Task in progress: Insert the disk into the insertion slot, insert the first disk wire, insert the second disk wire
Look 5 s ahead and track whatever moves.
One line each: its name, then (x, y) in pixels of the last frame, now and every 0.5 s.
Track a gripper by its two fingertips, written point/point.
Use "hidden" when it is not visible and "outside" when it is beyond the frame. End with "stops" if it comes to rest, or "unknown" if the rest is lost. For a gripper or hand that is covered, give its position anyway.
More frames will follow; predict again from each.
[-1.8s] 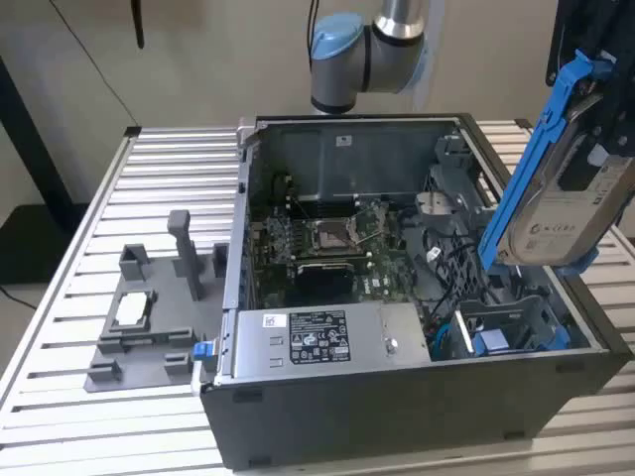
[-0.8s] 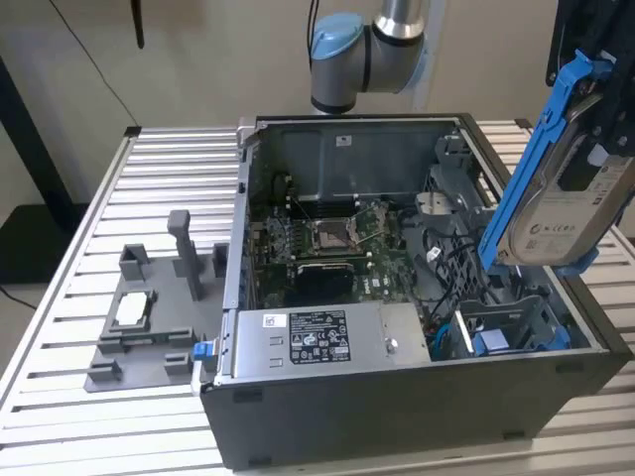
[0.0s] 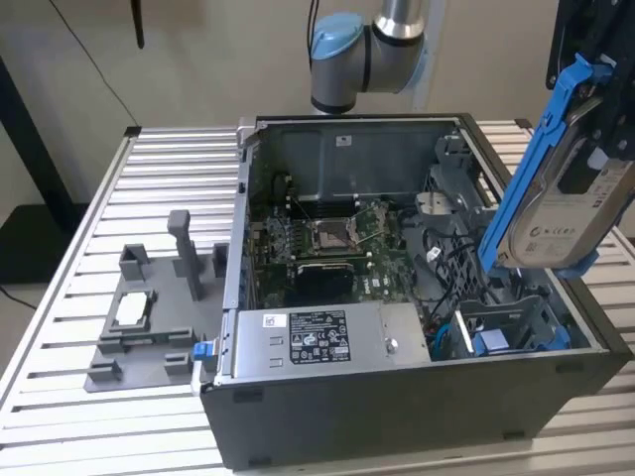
hard disk in blue caddy: (579, 178) (579, 182) (577, 187) (575, 193) (573, 199) (568, 207) (563, 215) (558, 223) (554, 231) (549, 238) (544, 243)
gripper: (555, 154)/(569, 174) (555, 157)/(568, 177) (554, 161)/(568, 181) (554, 165)/(567, 185) (551, 171)/(565, 191) (550, 172)/(563, 192) (546, 181)/(559, 201) (541, 189)/(554, 209) (538, 197)/(550, 217) (533, 201)/(545, 221) (529, 204)/(540, 223)

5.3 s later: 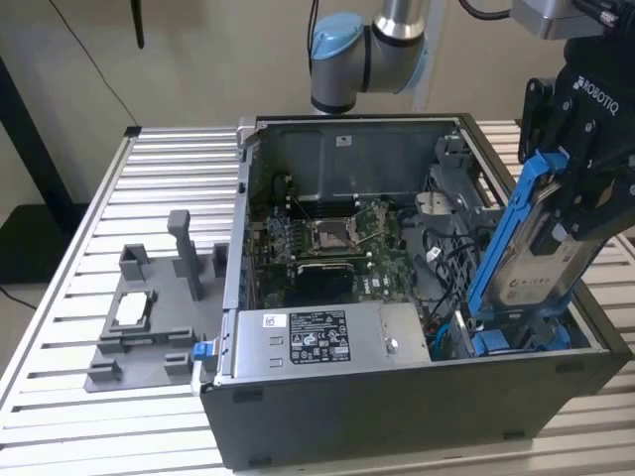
hard disk in blue caddy: (542, 246) (537, 251) (534, 256) (531, 262) (529, 267) (526, 273) (524, 278) (522, 284) (520, 289) stops
gripper: (526, 205)/(538, 225) (522, 208)/(533, 227) (518, 214)/(529, 233) (518, 218)/(528, 237) (518, 223)/(528, 241) (514, 228)/(524, 247) (509, 233)/(518, 251) (507, 234)/(517, 253) (509, 227)/(522, 252) (504, 224)/(519, 253) (498, 217)/(517, 256)

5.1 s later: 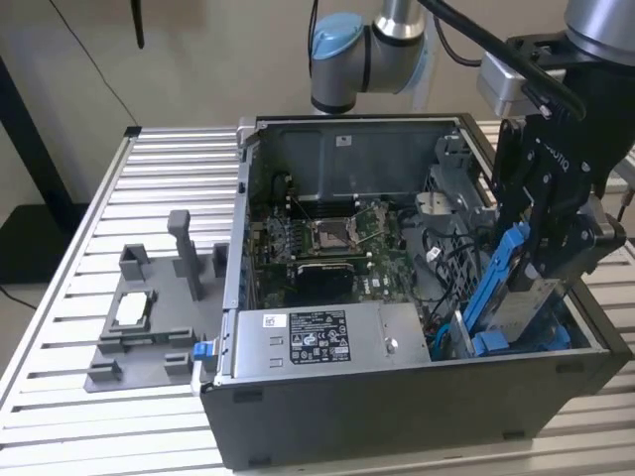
hard disk in blue caddy: (516, 293) (513, 293) (508, 303) (500, 328) (492, 353) stops
gripper: (497, 217)/(515, 255) (494, 222)/(505, 246) (495, 223)/(503, 244) (494, 217)/(504, 243) (502, 211)/(512, 238) (514, 207)/(524, 233) (524, 204)/(535, 231) (533, 204)/(545, 230) (539, 203)/(552, 229) (538, 209)/(546, 225) (533, 215)/(537, 223)

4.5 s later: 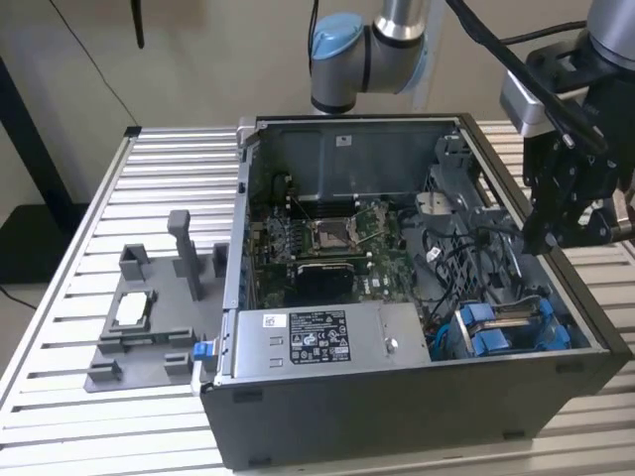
gripper: (538, 209)/(546, 225) (533, 215)/(537, 223) (535, 219)/(538, 226) (549, 222)/(553, 229) (552, 226)/(556, 233) (546, 232)/(550, 239) (538, 239)/(542, 246) (536, 249)/(540, 256) (533, 256)/(536, 263) stops

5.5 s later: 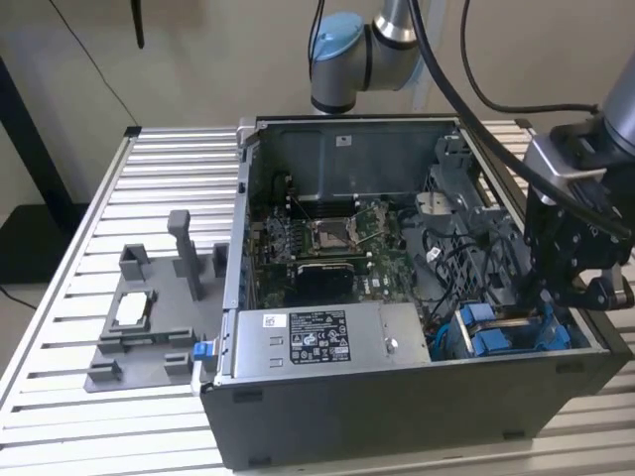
gripper: (533, 260)/(536, 267) (532, 262)/(536, 270) (530, 265)/(533, 273) (528, 265)/(532, 272) (528, 263)/(531, 270) (528, 263)/(531, 271) (533, 252)/(539, 266) (542, 238)/(549, 252) (547, 226)/(554, 240) (537, 213)/(543, 226) (522, 204)/(528, 217)

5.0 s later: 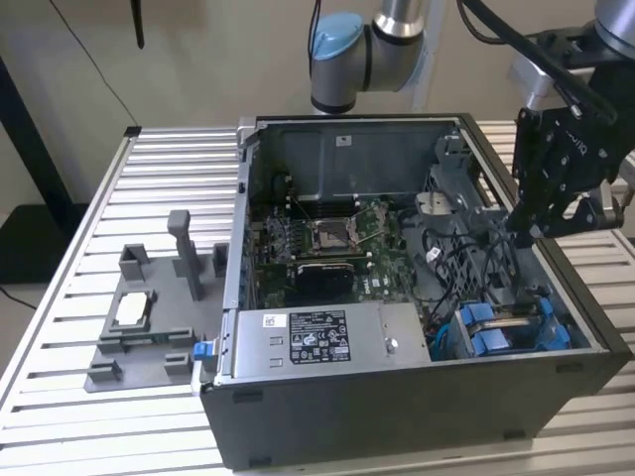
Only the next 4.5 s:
gripper: (522, 204)/(528, 217) (501, 203)/(506, 216) (482, 202)/(487, 215) (477, 196)/(482, 209) (475, 195)/(480, 208) (467, 198)/(472, 211) (467, 200)/(472, 213) (467, 203)/(472, 215) (470, 211)/(470, 213) (474, 216)/(474, 217)

